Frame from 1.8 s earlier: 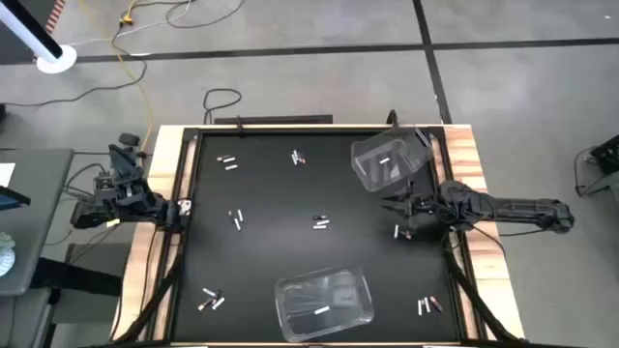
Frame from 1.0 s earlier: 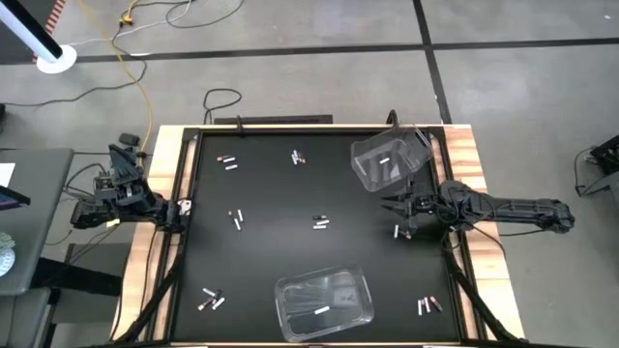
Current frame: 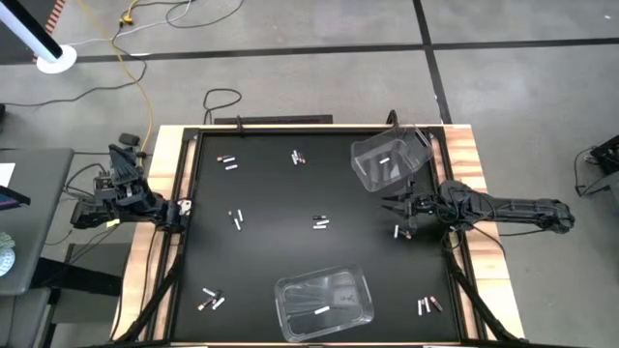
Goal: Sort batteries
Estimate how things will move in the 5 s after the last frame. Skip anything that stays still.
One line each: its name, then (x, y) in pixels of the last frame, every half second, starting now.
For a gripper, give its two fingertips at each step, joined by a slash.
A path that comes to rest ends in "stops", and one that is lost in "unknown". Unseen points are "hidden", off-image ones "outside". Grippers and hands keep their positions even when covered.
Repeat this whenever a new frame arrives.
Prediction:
robot's right gripper: (382, 206)/(382, 199) (382, 206)/(382, 199) (382, 206)/(382, 199) (382, 206)/(382, 199) (382, 206)/(382, 199) (382, 206)/(382, 199) (385, 189)/(386, 181) (392, 146)/(396, 141) (404, 135)/(411, 137) (411, 163)/(418, 168) (401, 173)/(407, 178)

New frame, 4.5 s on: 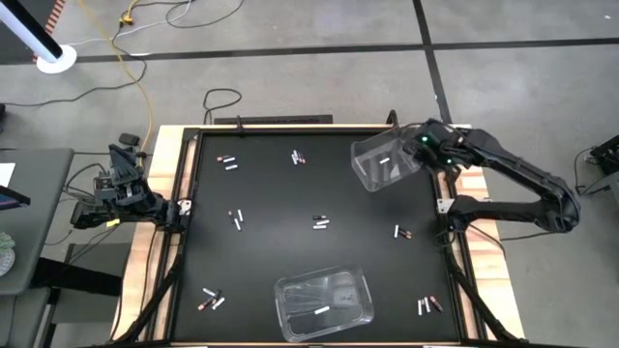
clear plastic container: (391, 159) (388, 157) (386, 155) (383, 154) (381, 152) stops
robot's right gripper: (411, 163)/(418, 168) (401, 173)/(407, 178) (393, 177)/(398, 180) (393, 170)/(397, 174) (395, 167)/(399, 171) (386, 162)/(389, 166) (381, 164)/(385, 167) (373, 143)/(377, 143) (376, 144)/(379, 140) (377, 163)/(377, 153) (375, 173)/(375, 166)

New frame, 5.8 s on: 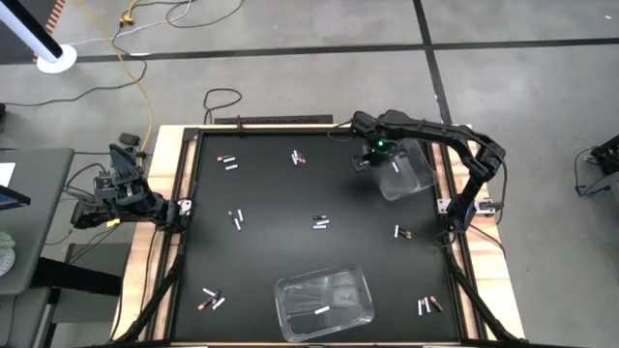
robot's right gripper: (374, 169)/(374, 169) (373, 162)/(374, 162) (379, 157)/(380, 157) (377, 157)/(377, 157) (373, 157)/(377, 157) (365, 150)/(369, 151) (369, 154)/(374, 155) (368, 154)/(373, 154) (374, 140)/(378, 140) (370, 147)/(373, 144) (363, 163)/(365, 160)

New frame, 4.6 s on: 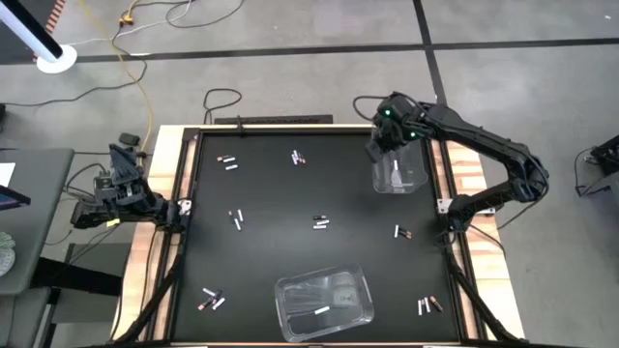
clear plastic container: (324, 304) (324, 304) (324, 304) (324, 304) (324, 304) (324, 304) (324, 304) (317, 268) (305, 210) (316, 157) (322, 150)
robot's right gripper: (368, 151)/(372, 148) (359, 165)/(361, 161) (345, 175)/(345, 170) (340, 194)/(341, 187) (325, 231)/(320, 216) (311, 269)/(305, 254) (316, 284)/(311, 270) (316, 269)/(316, 268) (311, 183)/(311, 183) (335, 142)/(335, 142) (340, 147)/(341, 147)

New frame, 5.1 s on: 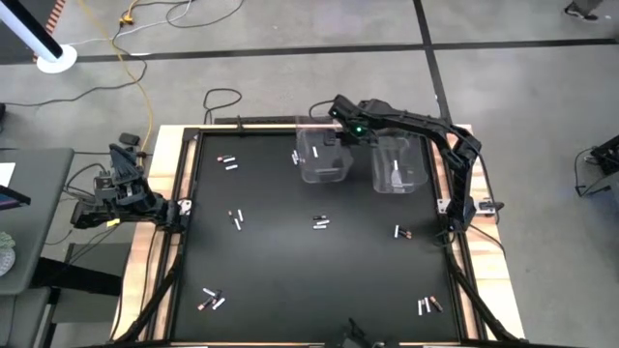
robot's left gripper: (115, 148)/(116, 154) (115, 148)/(116, 154) (115, 148)/(116, 154) (115, 148)/(116, 154) (115, 148)/(116, 154) (115, 148)/(116, 154) (115, 148)/(116, 154) (159, 151)/(160, 157) (208, 165)/(207, 171) (231, 175)/(232, 179) (222, 163)/(224, 165)
robot's right gripper: (342, 148)/(342, 148) (349, 157)/(349, 157) (351, 157)/(353, 157) (350, 157)/(354, 157) (352, 157)/(356, 157) (353, 144)/(357, 143) (376, 133)/(380, 132) (384, 174)/(389, 173) (376, 192)/(380, 191) stops

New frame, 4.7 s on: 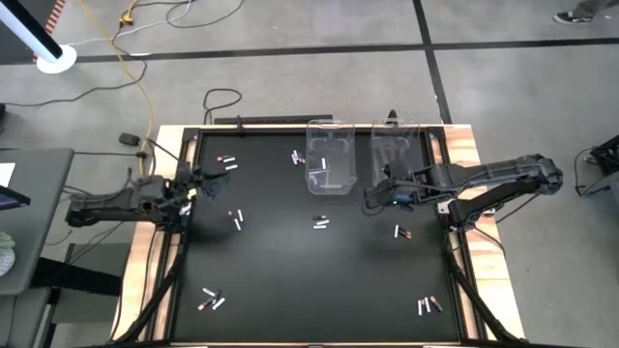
robot's left gripper: (229, 173)/(230, 176) (220, 158)/(221, 159) (223, 159)/(223, 159) (235, 161)/(235, 161) (241, 164)/(246, 169) (247, 173)/(251, 178) (235, 169)/(239, 173) (231, 168)/(234, 173) (232, 163)/(235, 168) (234, 166)/(236, 170) (233, 174)/(235, 178)
robot's right gripper: (373, 190)/(377, 189) (373, 190)/(377, 189) (375, 207)/(378, 206) (383, 231)/(386, 229) stops

